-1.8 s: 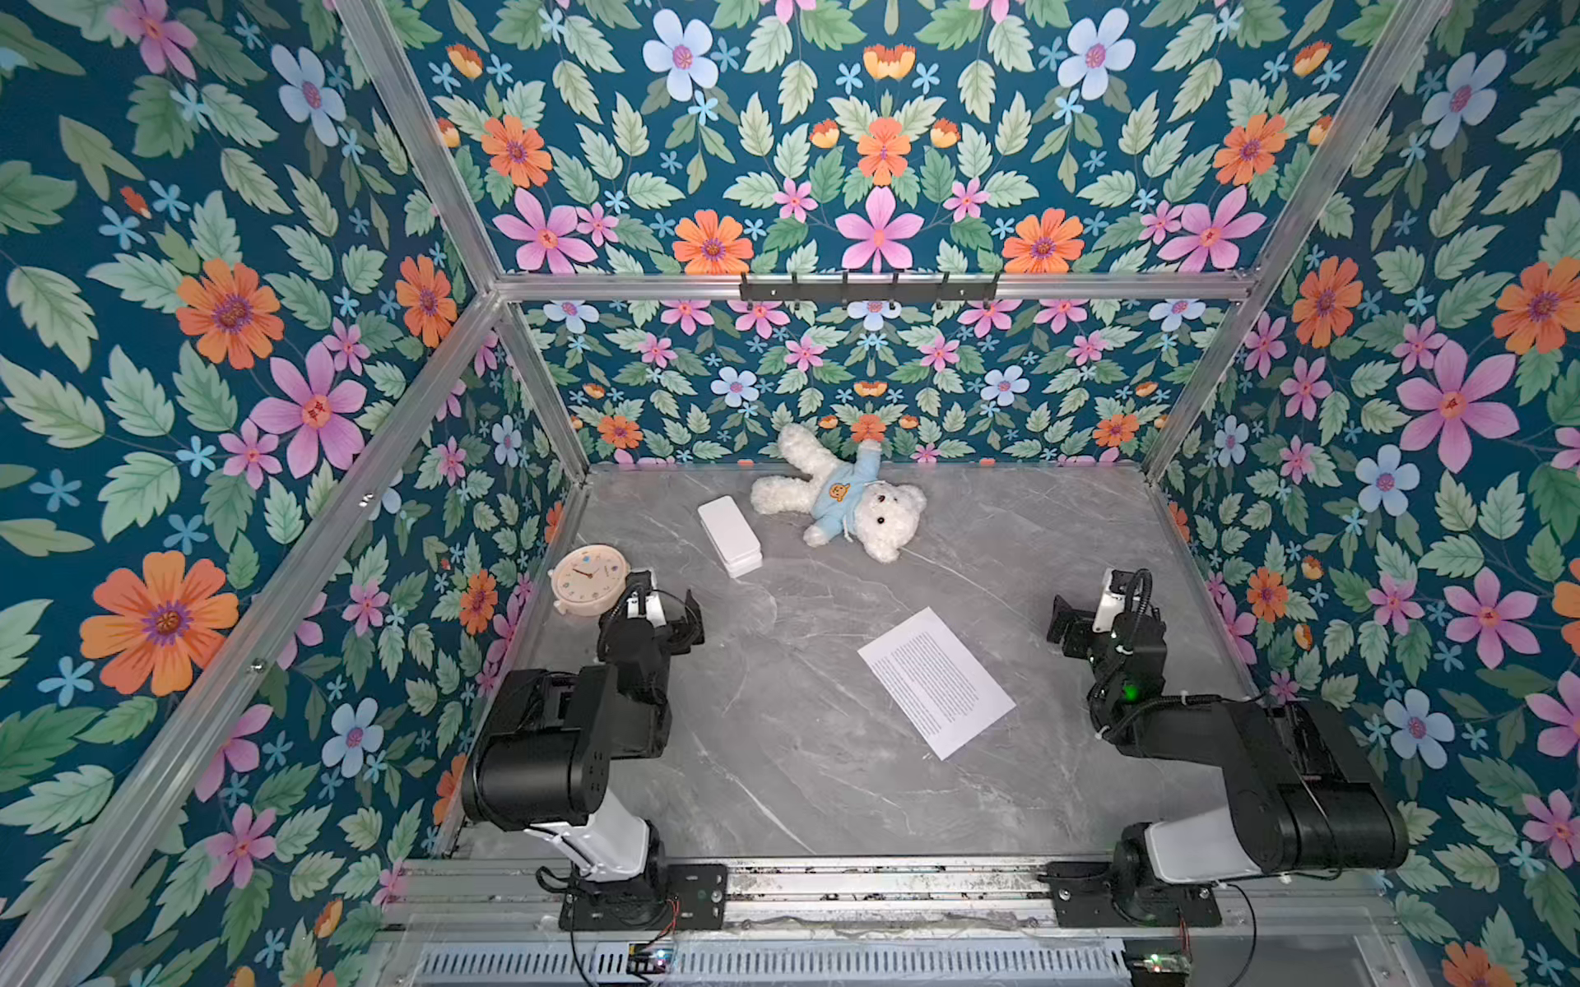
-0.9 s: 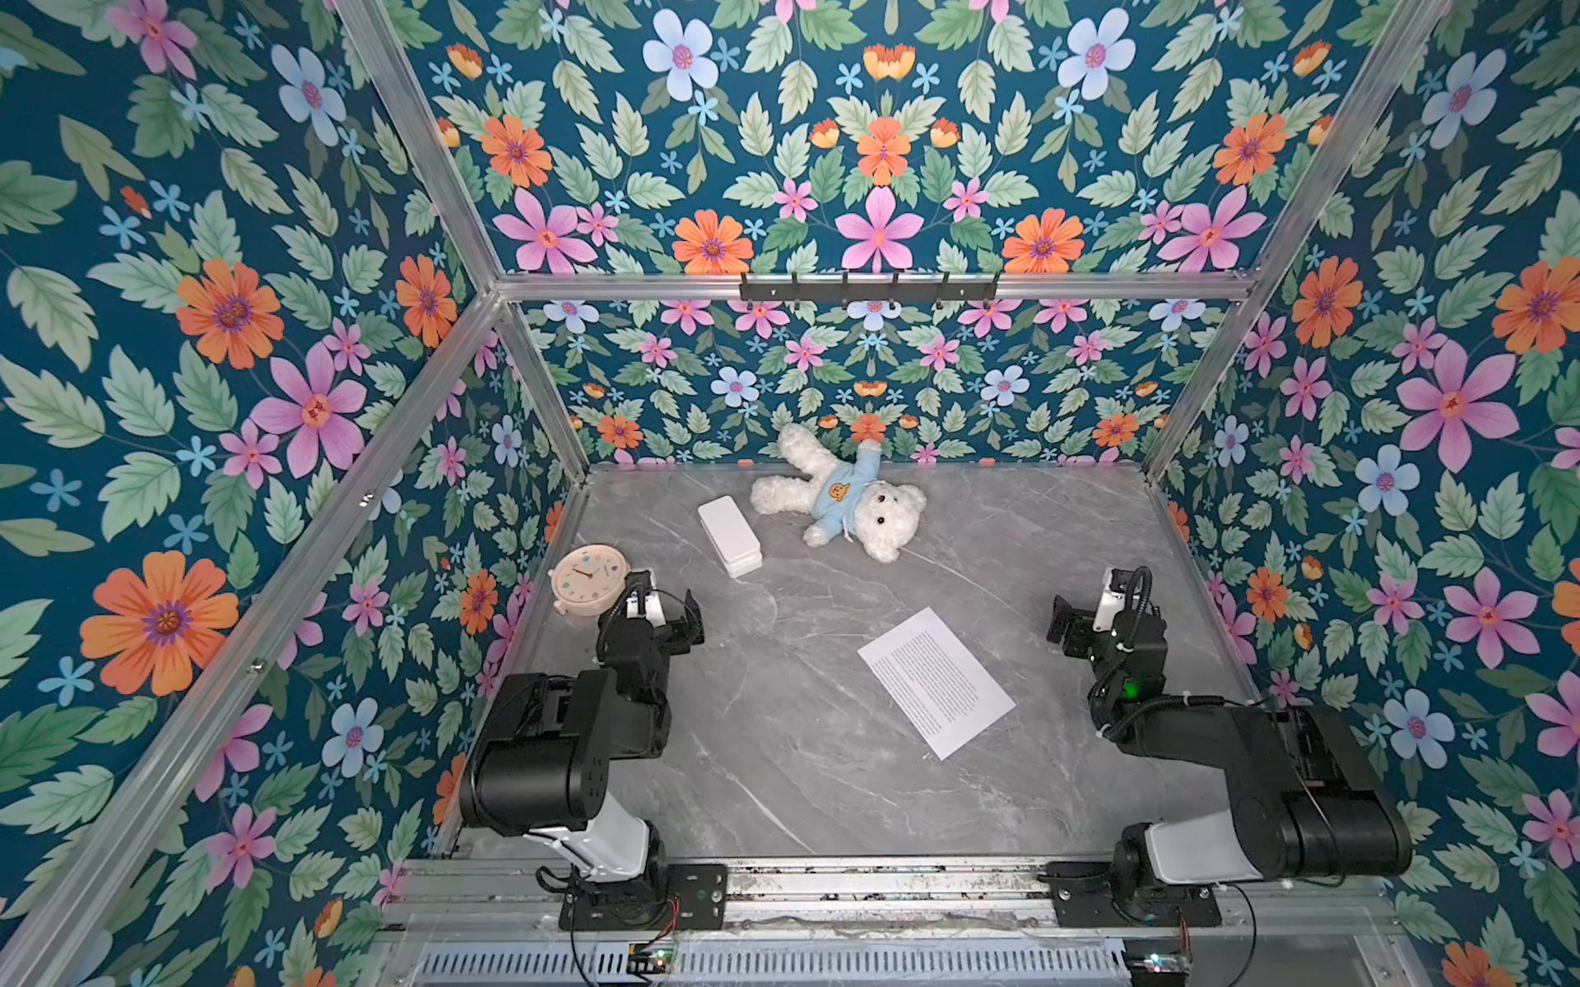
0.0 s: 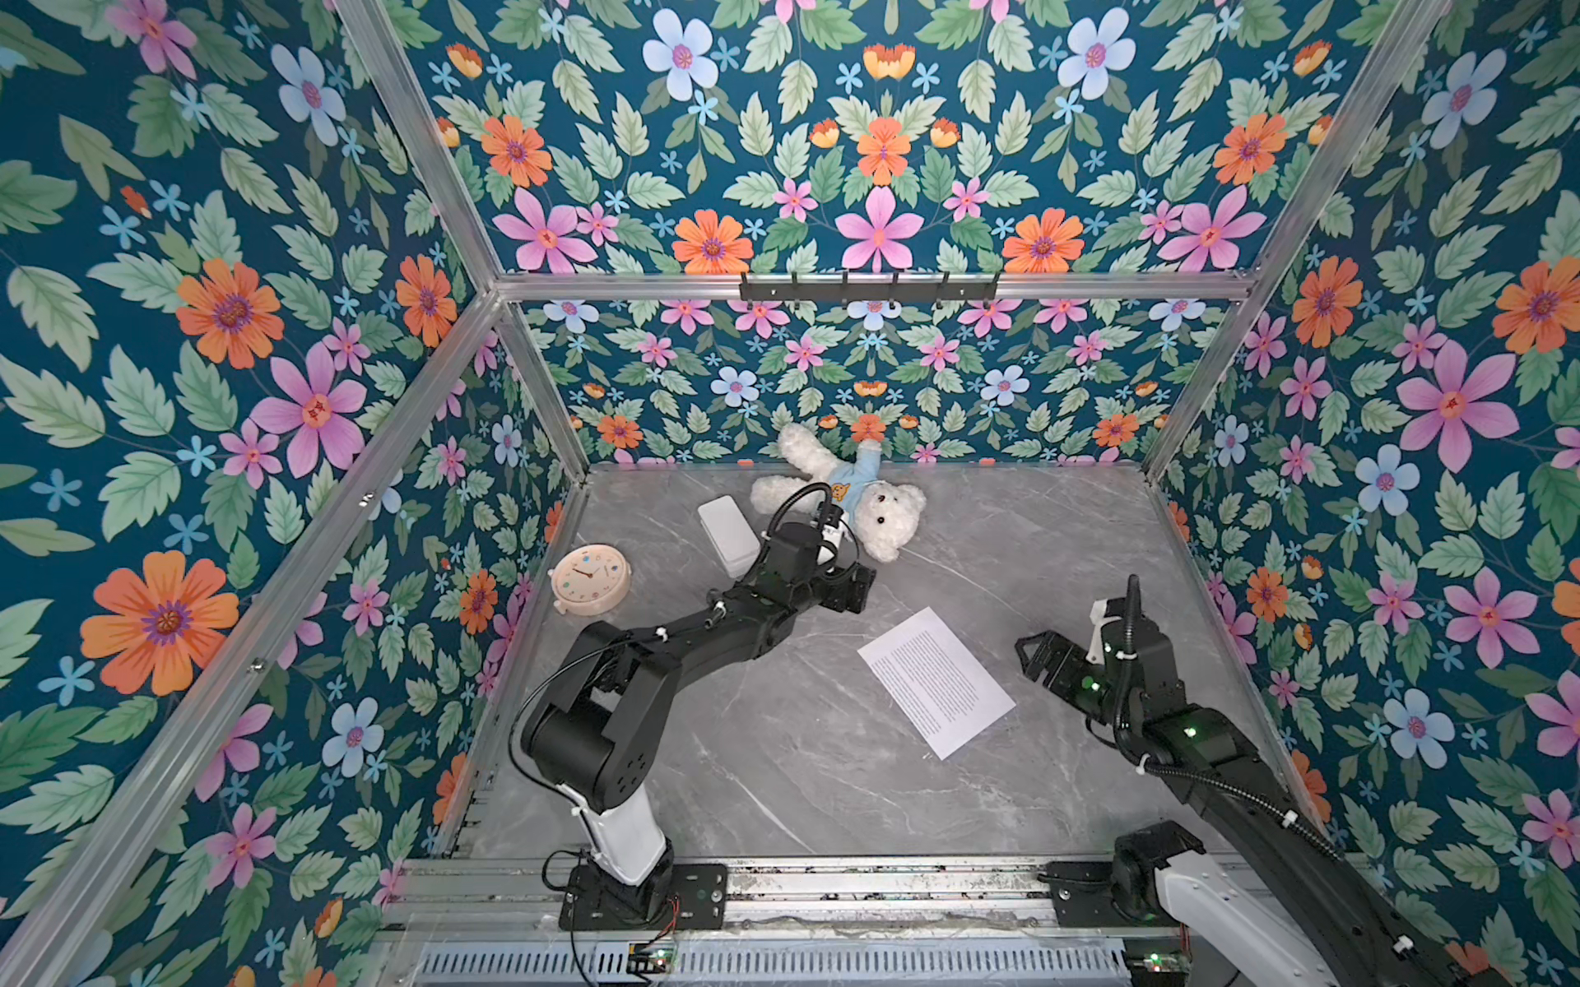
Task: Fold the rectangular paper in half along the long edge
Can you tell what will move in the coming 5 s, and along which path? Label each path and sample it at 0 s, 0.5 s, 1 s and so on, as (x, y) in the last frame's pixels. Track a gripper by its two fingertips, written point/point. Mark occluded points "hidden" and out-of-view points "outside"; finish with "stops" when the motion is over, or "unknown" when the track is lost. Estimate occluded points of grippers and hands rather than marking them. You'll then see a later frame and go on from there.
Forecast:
white printed paper sheet: (936, 681) (936, 681) (936, 681) (930, 670) (928, 663) (931, 661) (933, 664) (933, 667) (936, 661) (947, 631) (956, 600)
robot's left gripper: (825, 558)/(873, 574) (867, 604)/(904, 615) (867, 625)/(897, 634) (871, 637)/(893, 642) (876, 637)/(898, 643) (888, 642)/(909, 648) (895, 646)/(917, 654) (892, 646)/(916, 654) (862, 631)/(896, 642) (834, 617)/(884, 622) (886, 602)/(900, 583)
robot's right gripper: (1017, 645)/(1060, 672) (997, 711)/(1023, 740) (978, 699)/(1001, 726) (960, 677)/(981, 703) (951, 661)/(979, 695) (930, 646)/(959, 680) (925, 645)/(955, 677) (935, 654)/(952, 673) (941, 653)/(954, 667) (946, 622)/(957, 633) (959, 578)/(970, 587)

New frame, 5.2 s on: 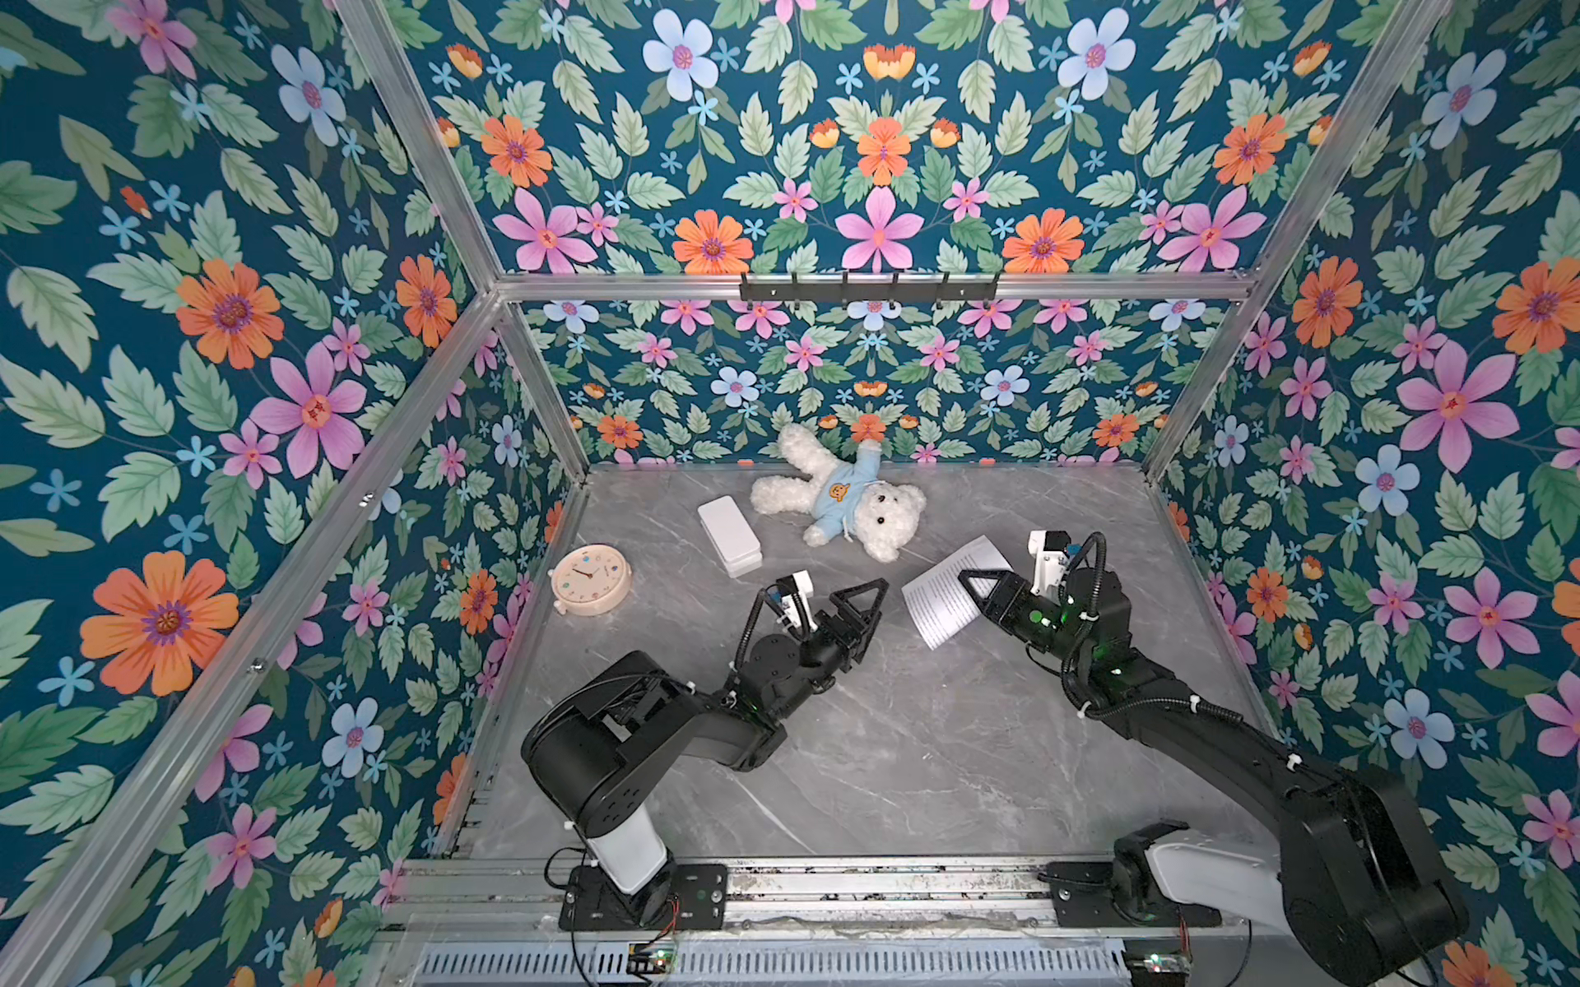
white printed paper sheet: (958, 590) (951, 568) (938, 570) (933, 572) (934, 559) (945, 562) (933, 589) (933, 582) (935, 566) (941, 552) (946, 539)
robot's left gripper: (880, 611)/(887, 585) (898, 608)/(898, 580) (907, 595)/(905, 573) (908, 586)/(908, 579) (899, 572)/(899, 572) (921, 572)/(921, 572) (915, 587)/(915, 587) (904, 573)/(905, 573) (893, 546)/(893, 546) (886, 545)/(897, 547) (898, 552)/(906, 555)
robot's right gripper: (960, 574)/(971, 583) (957, 552)/(966, 560) (947, 554)/(956, 562) (946, 555)/(955, 563) (969, 552)/(990, 567) (971, 565)/(997, 558) (963, 571)/(979, 560) (967, 563)/(974, 554) (965, 562)/(966, 556) (972, 541)/(972, 541) (974, 530)/(974, 530)

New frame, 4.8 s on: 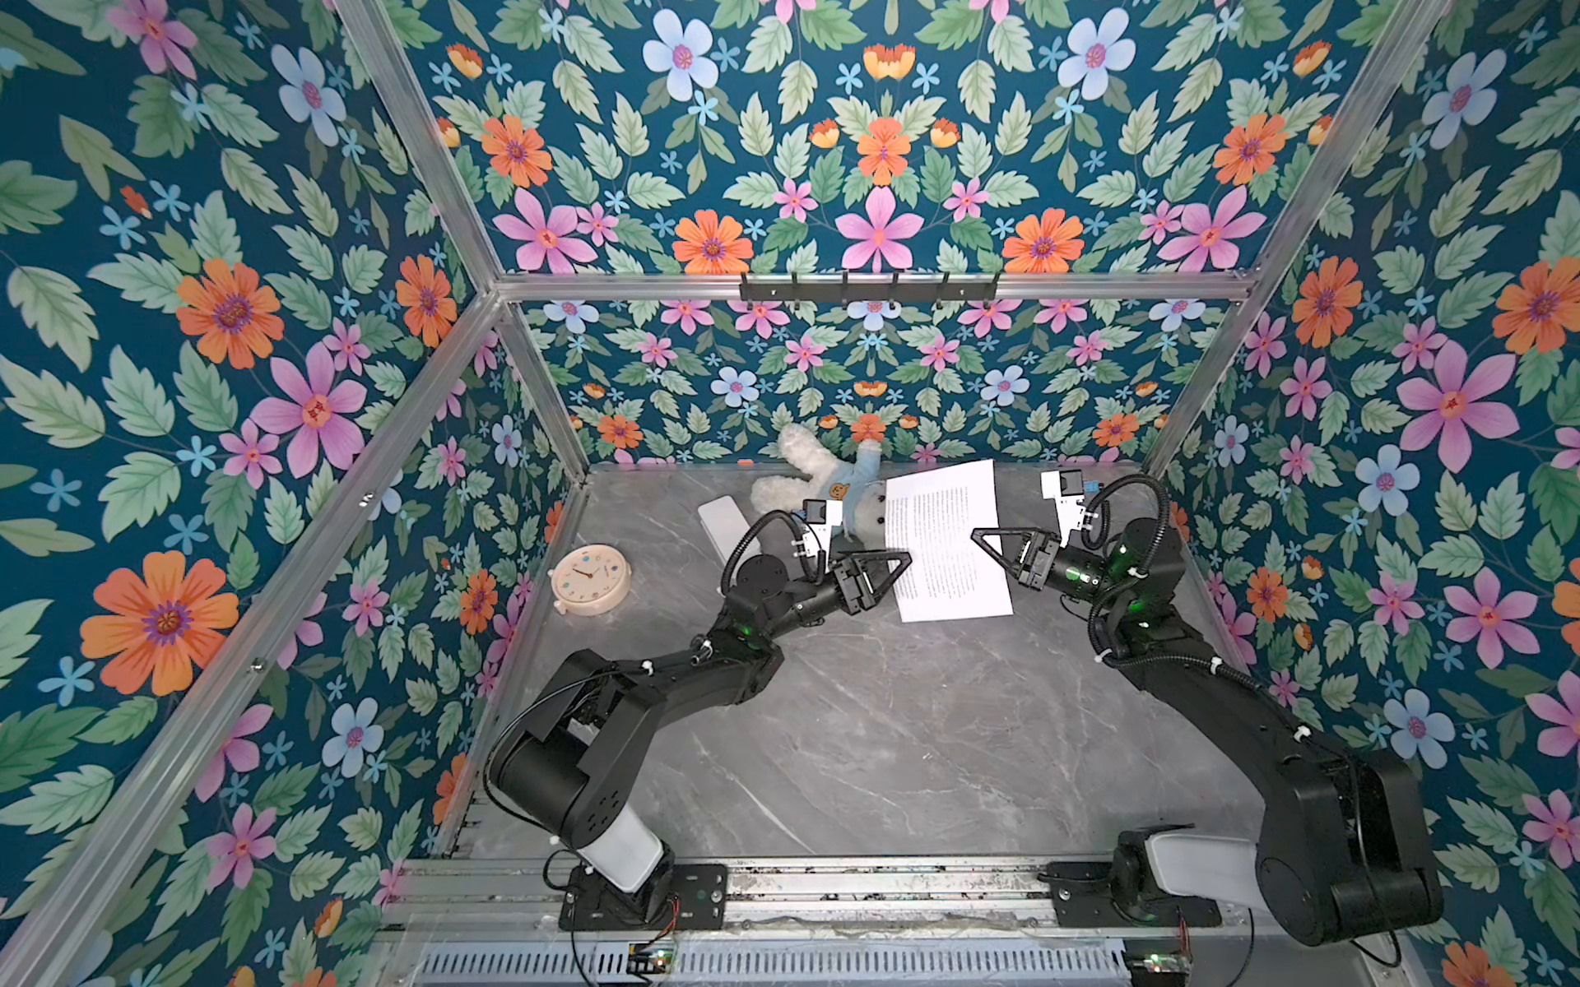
white printed paper sheet: (948, 540) (943, 538) (942, 543) (939, 548) (932, 548) (923, 549) (913, 548) (899, 544) stops
robot's left gripper: (895, 554)/(909, 557) (899, 546)/(906, 549) (897, 546)/(897, 546) (895, 547)/(895, 547) (890, 549)/(891, 549) (882, 550)/(882, 550) (881, 551)/(882, 551) (882, 550)/(882, 550) (882, 542)/(882, 542) (876, 544)/(876, 544) (861, 546)/(861, 546)
robot's right gripper: (974, 532)/(974, 532) (974, 531)/(974, 531) (976, 536)/(976, 536) (974, 537)/(976, 538) (963, 547)/(972, 546) (956, 539)/(961, 540) (949, 531)/(949, 533) (930, 526)/(927, 529) (924, 522)/(923, 525) (945, 518)/(948, 527) (957, 512)/(965, 526)

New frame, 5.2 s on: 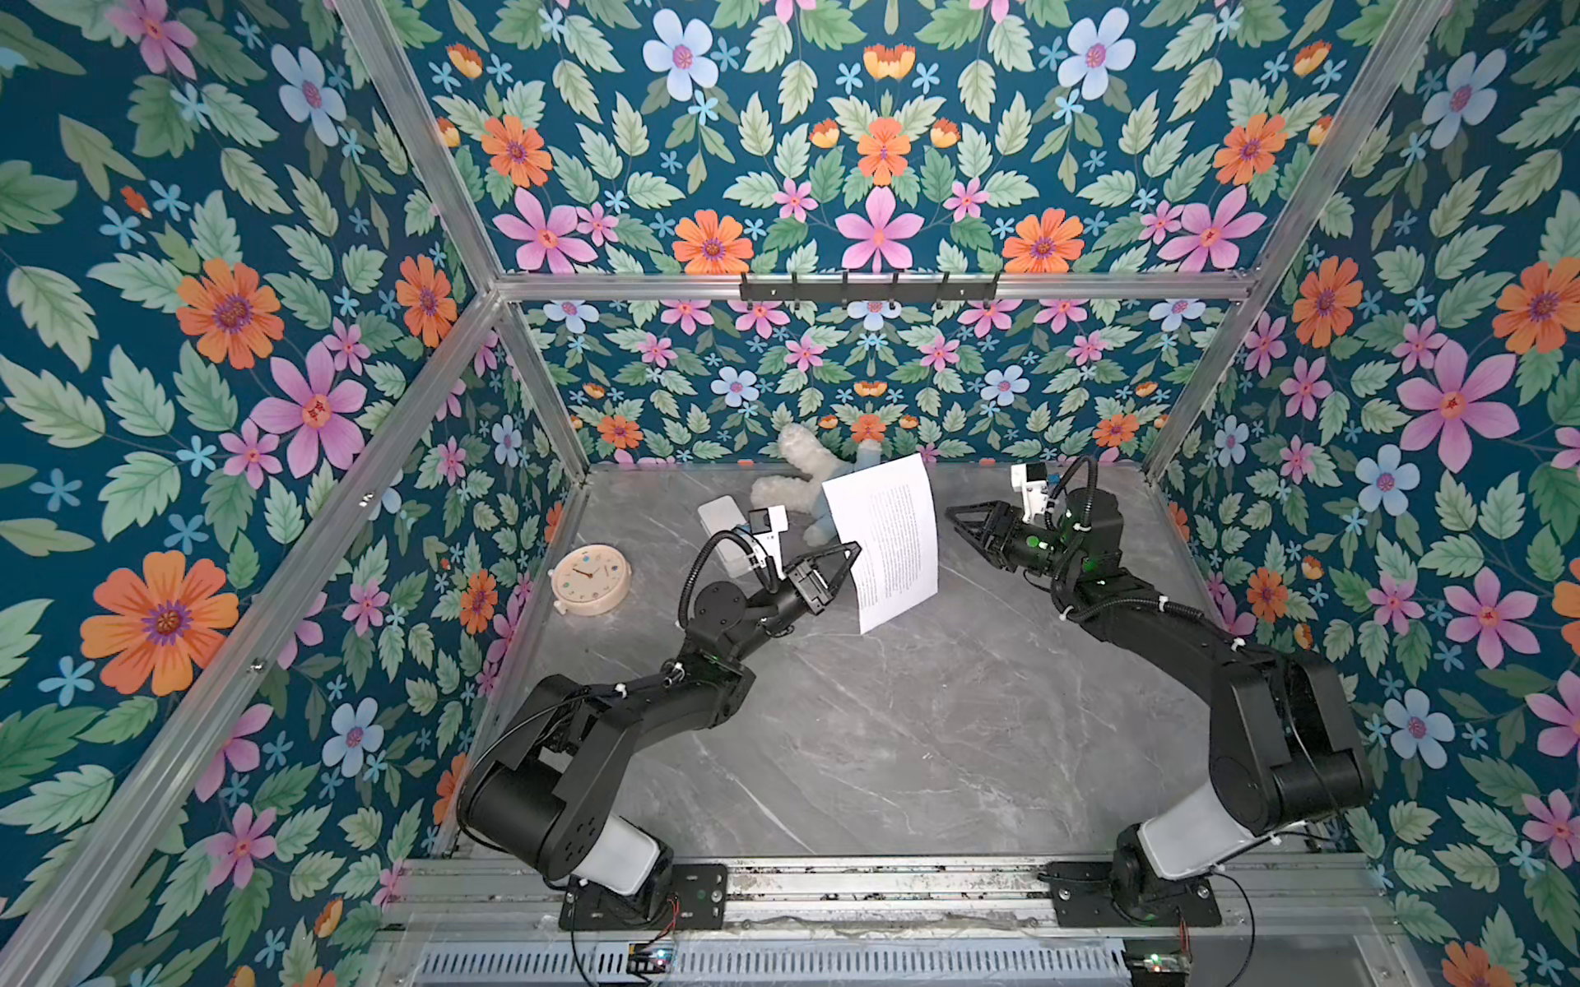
robot's right gripper: (948, 511)/(957, 524) (924, 522)/(930, 531) (934, 513)/(940, 520) (926, 512)/(931, 516) (926, 517)/(931, 521) (905, 534)/(912, 535) (911, 546)/(918, 546) (910, 538)/(914, 539) (921, 541)/(924, 542) (926, 526)/(930, 529) (929, 530)/(931, 532)

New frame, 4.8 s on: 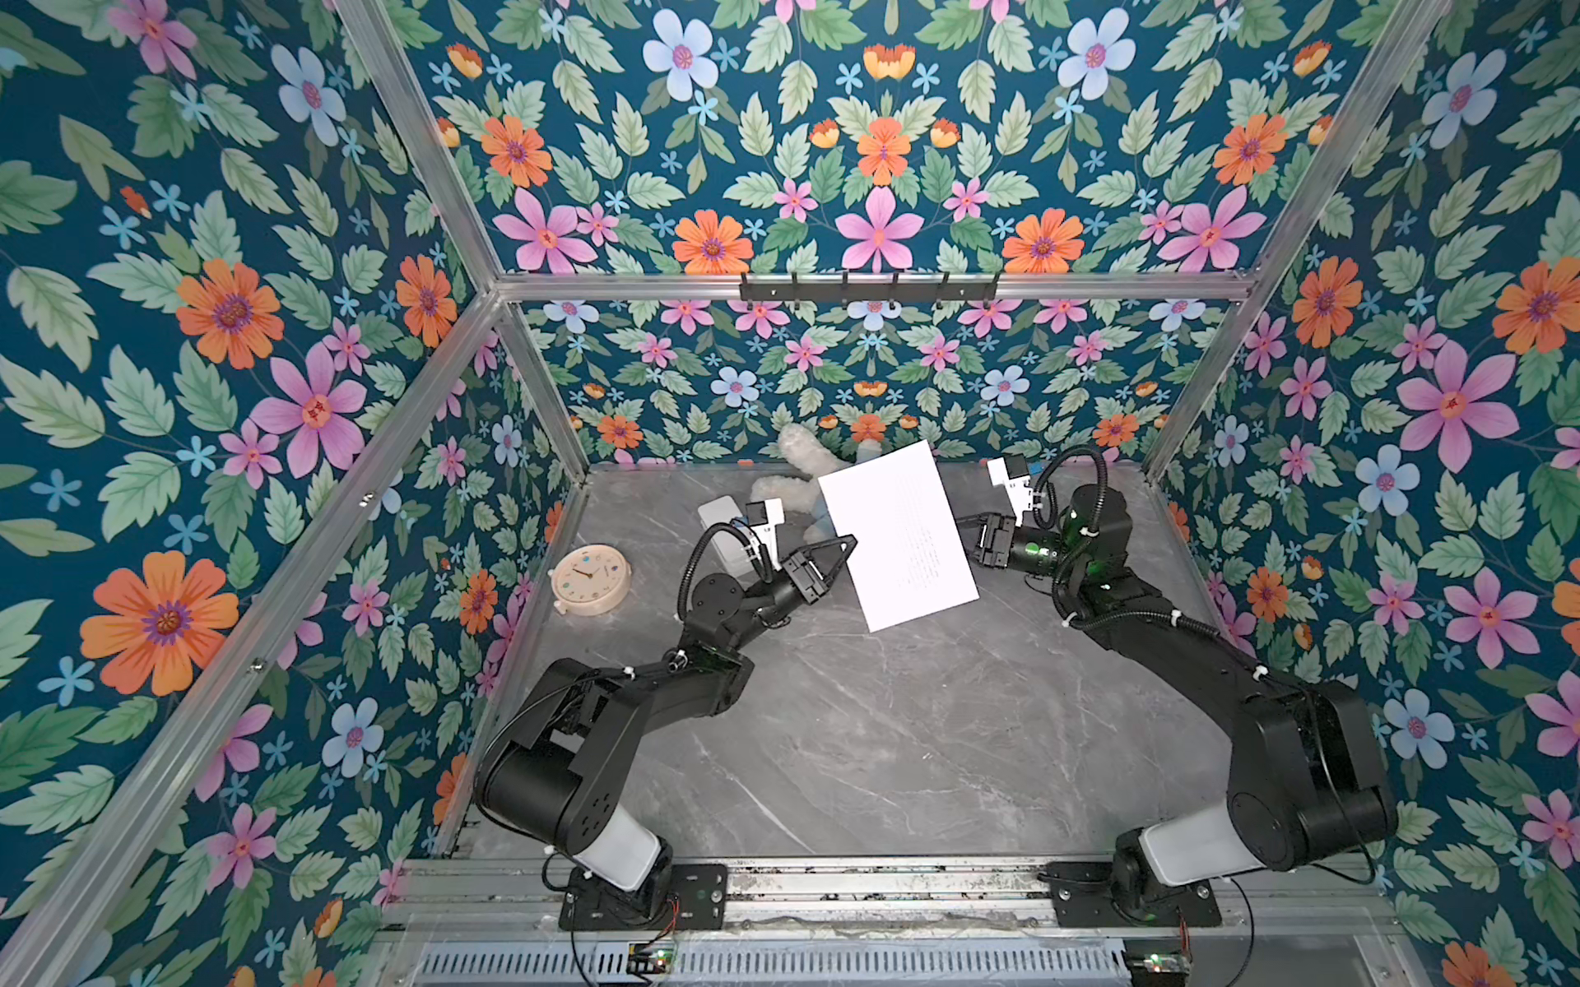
robot's left gripper: (853, 539)/(854, 539) (854, 539)/(854, 539) (858, 542)/(858, 542) (858, 544)/(858, 544) (858, 544)/(859, 544) (860, 545)/(860, 545) (869, 546)/(869, 546) (871, 543)/(871, 543) (879, 543)/(879, 543) stops
robot's right gripper: (932, 527)/(934, 529) (923, 533)/(925, 535) (926, 517)/(928, 523) (939, 509)/(940, 519) (942, 506)/(942, 511) (944, 500)/(943, 506) (923, 508)/(921, 511) (902, 534)/(903, 534) (897, 536)/(899, 536) (892, 535)/(894, 535) (884, 537)/(888, 536)

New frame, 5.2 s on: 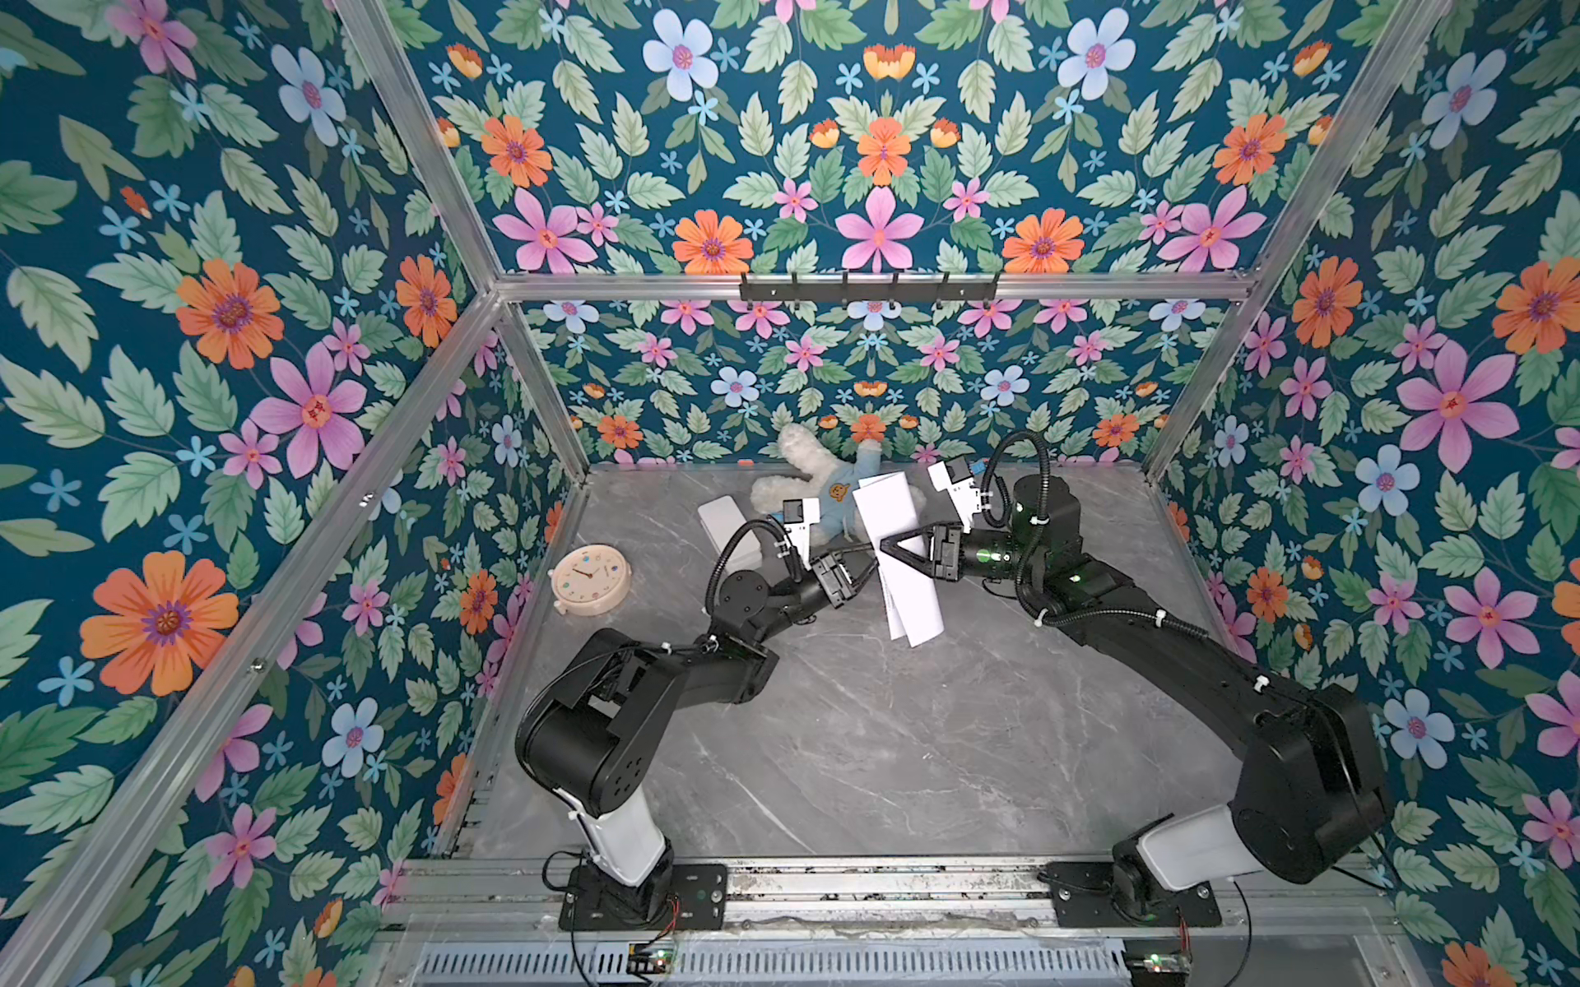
white printed paper sheet: (901, 558) (908, 560) (911, 560) (913, 551) (915, 541) (916, 533) (918, 528) (914, 529) (907, 534) stops
robot's right gripper: (883, 542)/(888, 541) (891, 537)/(895, 536) (892, 536)/(896, 535) (952, 526)/(960, 530) (970, 513)/(978, 525) (952, 507)/(955, 514) (952, 510)/(955, 516) (944, 510)/(945, 516) (918, 523)/(922, 526) (906, 530)/(912, 531) (905, 525)/(907, 527)

